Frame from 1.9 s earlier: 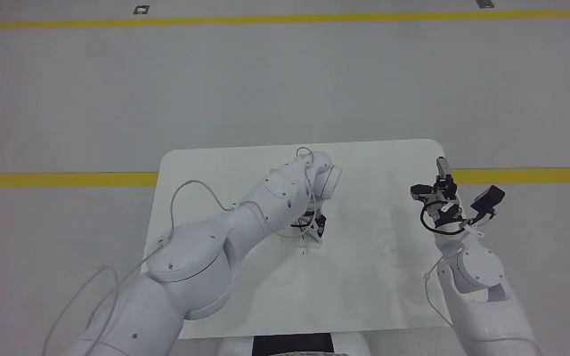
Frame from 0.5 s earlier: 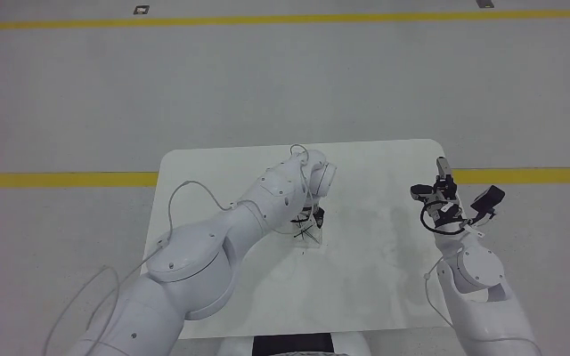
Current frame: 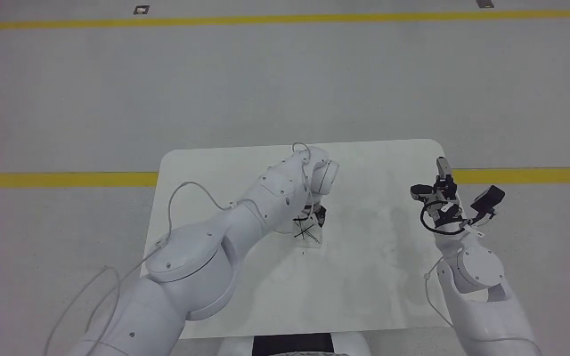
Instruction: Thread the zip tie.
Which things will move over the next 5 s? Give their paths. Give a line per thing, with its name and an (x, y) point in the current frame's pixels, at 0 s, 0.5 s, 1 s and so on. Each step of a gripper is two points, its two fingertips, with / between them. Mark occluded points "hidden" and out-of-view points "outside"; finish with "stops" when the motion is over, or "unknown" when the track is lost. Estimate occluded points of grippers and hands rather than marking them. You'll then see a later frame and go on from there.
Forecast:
robot's left gripper: (282, 206)/(325, 224) (282, 206)/(325, 224) (280, 198)/(324, 216) (282, 204)/(326, 222) (282, 210)/(326, 227) (286, 209)/(330, 224) (295, 214)/(323, 224) (295, 217)/(322, 227) (300, 214)/(327, 225) stops

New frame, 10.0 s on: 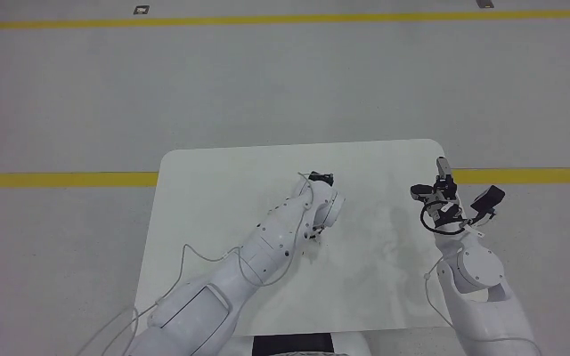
black zip tie: hidden hidden hidden hidden hidden hidden (309, 219) (307, 213) stops
robot's left gripper: (300, 219)/(317, 226) (299, 219)/(314, 225) (300, 219)/(314, 225) (301, 221)/(310, 224) (307, 221)/(307, 221) (309, 217)/(310, 217) (310, 214)/(310, 215) (309, 213)/(310, 214) (309, 213)/(310, 213) (306, 212)/(306, 212) (311, 216)/(312, 216)

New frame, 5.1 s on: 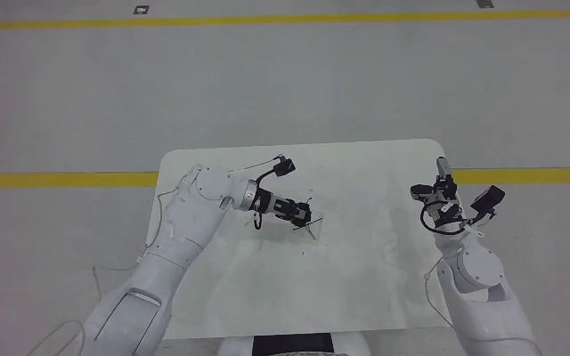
black zip tie: (305, 214) (301, 209) (297, 206) (291, 200) (285, 194) (288, 189) (293, 187) (294, 187) (292, 187) (286, 190) (284, 196)
robot's left gripper: (311, 217)/(312, 217) (309, 215)/(309, 215) (298, 203)/(299, 203) (290, 194)/(290, 194) (290, 194)/(290, 194) (289, 189)/(290, 189) (298, 189)/(298, 189) (298, 189)/(298, 189) (298, 189)/(298, 189) (286, 194)/(286, 194) (288, 200)/(288, 200)
robot's right gripper: (445, 155)/(419, 185) (445, 155)/(419, 185) (445, 155)/(419, 185) (445, 155)/(419, 185) (445, 155)/(419, 185) (445, 155)/(419, 185) (444, 154)/(418, 184) (364, 157)/(364, 178) (344, 166)/(350, 181) (334, 169)/(340, 187) (301, 171)/(309, 196)

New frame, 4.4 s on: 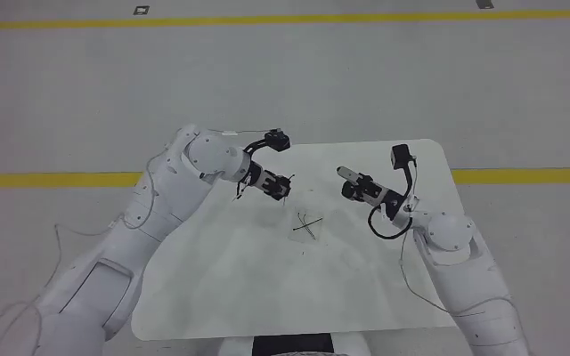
black zip tie: (286, 189) (285, 195) (283, 201) (282, 205) (282, 205) (282, 205) (282, 205) (282, 205) (283, 204) (289, 199) (295, 193)
robot's left gripper: (289, 192)/(290, 192) (287, 199)/(287, 200) (287, 203)/(287, 203) (285, 208)/(285, 209) (285, 208)/(285, 209) (285, 208)/(285, 209) (285, 208)/(285, 209) (285, 208)/(285, 209) (285, 208)/(285, 209) (285, 208)/(285, 209) (274, 192)/(293, 218)
robot's right gripper: (339, 168)/(345, 184) (305, 172)/(313, 196) (300, 173)/(309, 199) (299, 171)/(308, 200) (296, 176)/(308, 202) (290, 193)/(291, 194) (288, 188)/(293, 197) (286, 188)/(292, 197) (287, 190)/(289, 195) (290, 192)/(290, 192) (302, 182)/(302, 182)

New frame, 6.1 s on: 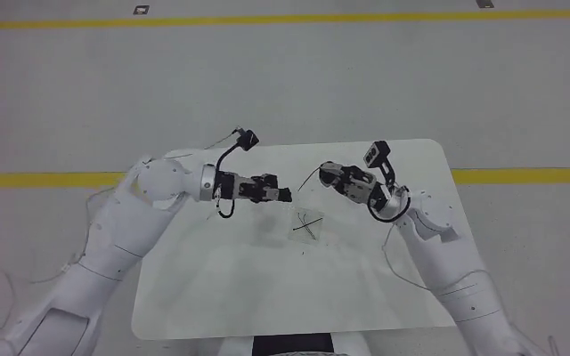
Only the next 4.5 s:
black zip tie: (311, 175) (306, 172) (301, 171) (294, 173) (289, 174) (283, 176) (280, 177) (277, 178) (278, 184) (281, 188)
robot's left gripper: (277, 187)/(291, 196) (280, 178)/(271, 167) (278, 185)/(271, 173) (278, 182)/(258, 162) (283, 187)/(264, 163) (284, 186)/(267, 164) (285, 187)/(266, 165) (286, 188)/(265, 166) (284, 187)/(262, 166) (286, 190)/(266, 168)
robot's right gripper: (320, 165)/(320, 165) (317, 160)/(316, 160) (316, 160)/(316, 160) (311, 161)/(310, 161) (297, 166)/(297, 166) (292, 166)/(291, 166) (293, 167)/(293, 168) (288, 169)/(288, 170) (289, 177)/(288, 178) (292, 183)/(292, 183)

